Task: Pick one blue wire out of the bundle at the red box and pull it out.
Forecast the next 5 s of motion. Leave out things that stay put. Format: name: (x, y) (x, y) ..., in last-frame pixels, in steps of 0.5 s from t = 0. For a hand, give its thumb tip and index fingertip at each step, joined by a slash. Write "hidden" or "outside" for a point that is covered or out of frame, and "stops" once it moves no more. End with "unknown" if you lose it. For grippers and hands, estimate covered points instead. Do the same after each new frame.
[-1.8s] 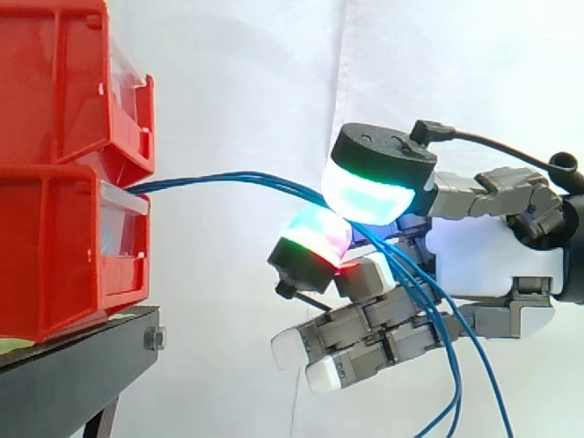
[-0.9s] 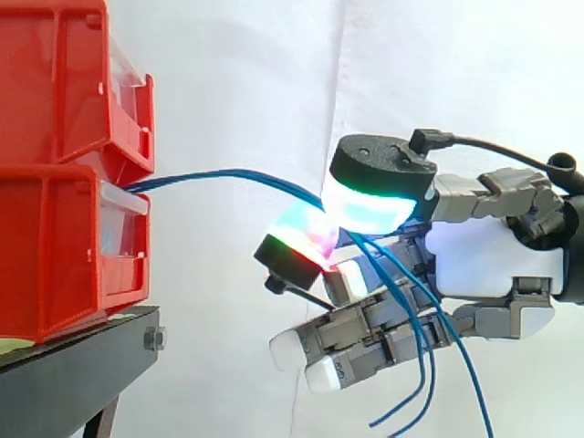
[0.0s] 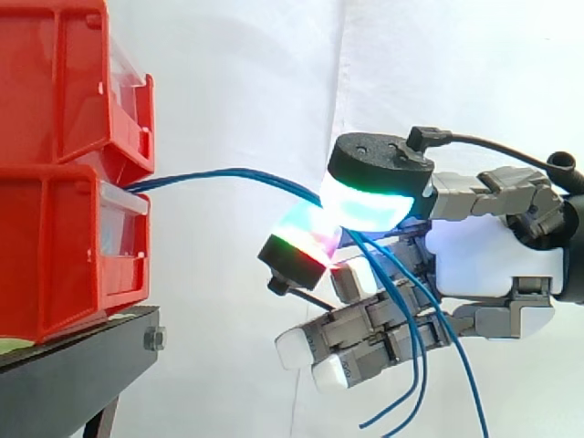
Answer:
blue wire: (347, 228) (349, 226) (357, 225) (366, 220) (370, 217) (365, 218) (364, 216) (365, 215) (356, 217) (347, 221) (343, 229)
blue wire: (339, 222) (340, 221) (346, 219) (355, 216) (361, 214) (356, 214) (356, 213) (359, 214) (351, 216) (344, 219) (338, 229)
blue wire: (338, 223) (339, 222) (346, 221) (354, 219) (358, 216) (353, 216) (354, 217) (357, 218) (350, 219) (342, 222) (335, 229)
robot hand with glowing fingertips: (339, 214)/(323, 213) (337, 213)/(324, 212) (337, 204)/(327, 211) (336, 192)/(331, 209) (338, 188)/(334, 205) (341, 187)/(331, 205) (336, 179)/(329, 205) (332, 189)/(331, 204) (333, 195)/(328, 207) (333, 202)/(325, 211) (331, 213)/(321, 220)

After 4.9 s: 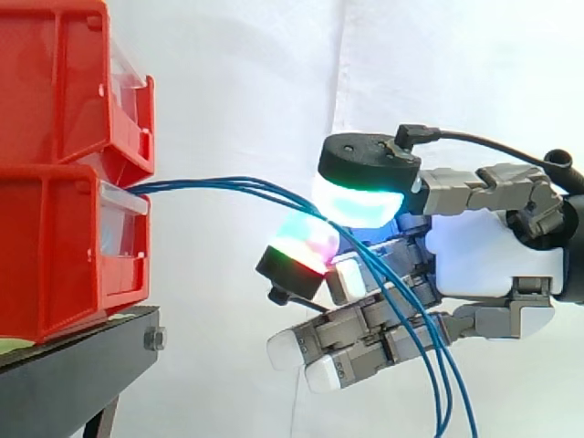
blue wire: (343, 229) (341, 231) (340, 232) (341, 233) (342, 235) (348, 237) (348, 235) (337, 245) stops
blue wire: (339, 228) (337, 231) (337, 232) (337, 233) (338, 235) (339, 233) (342, 232) (326, 241) (326, 244) (327, 242) (327, 238)
blue wire: (336, 229) (334, 231) (333, 232) (334, 233) (334, 235) (336, 234) (338, 234) (325, 244) (324, 246) (304, 254) (278, 265)
robot hand with glowing fingertips: (331, 213)/(321, 220) (331, 215)/(319, 222) (331, 217)/(317, 223) (330, 218)/(317, 224) (329, 219)/(317, 225) (328, 209)/(318, 225) (332, 212)/(321, 223) (340, 243)/(310, 228) (342, 222)/(306, 227) (342, 223)/(308, 225) (342, 232)/(311, 224)

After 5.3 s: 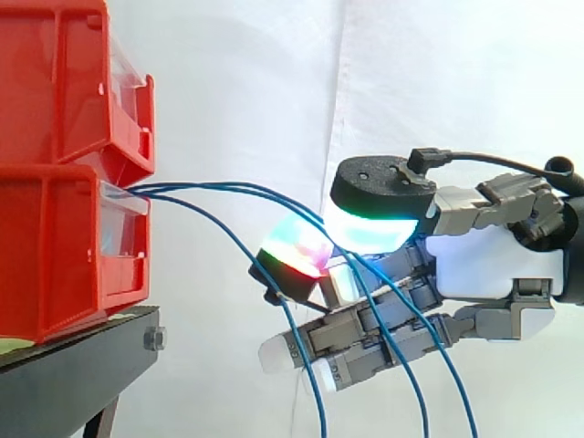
blue wire: (341, 245) (338, 243) (335, 240) (341, 237) (345, 237) (347, 237) (347, 235) (349, 234) (349, 231) (344, 227) (340, 220)
blue wire: (328, 236) (328, 236) (328, 237) (329, 241) (332, 238) (333, 237) (333, 237) (335, 236) (339, 234) (330, 241) (300, 258)
robot hand with glowing fingertips: (342, 238)/(313, 224) (339, 234)/(314, 224) (339, 235)/(316, 225) (351, 224)/(316, 225) (331, 204)/(319, 224) (329, 207)/(319, 223) (334, 192)/(319, 223) (337, 202)/(320, 222) (334, 212)/(323, 220) (334, 212)/(325, 218) (336, 210)/(325, 212)

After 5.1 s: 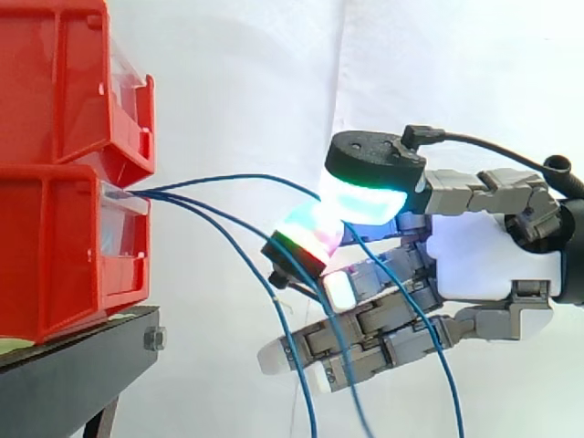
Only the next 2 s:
blue wire: (339, 219) (354, 204) (368, 188) stops
blue wire: (294, 262) (283, 266) (272, 270) (268, 272) (267, 272)
robot hand with glowing fingertips: (337, 210)/(325, 211) (357, 200)/(345, 202) (377, 189)/(365, 193) (382, 189)/(371, 193) (382, 188)/(371, 193)

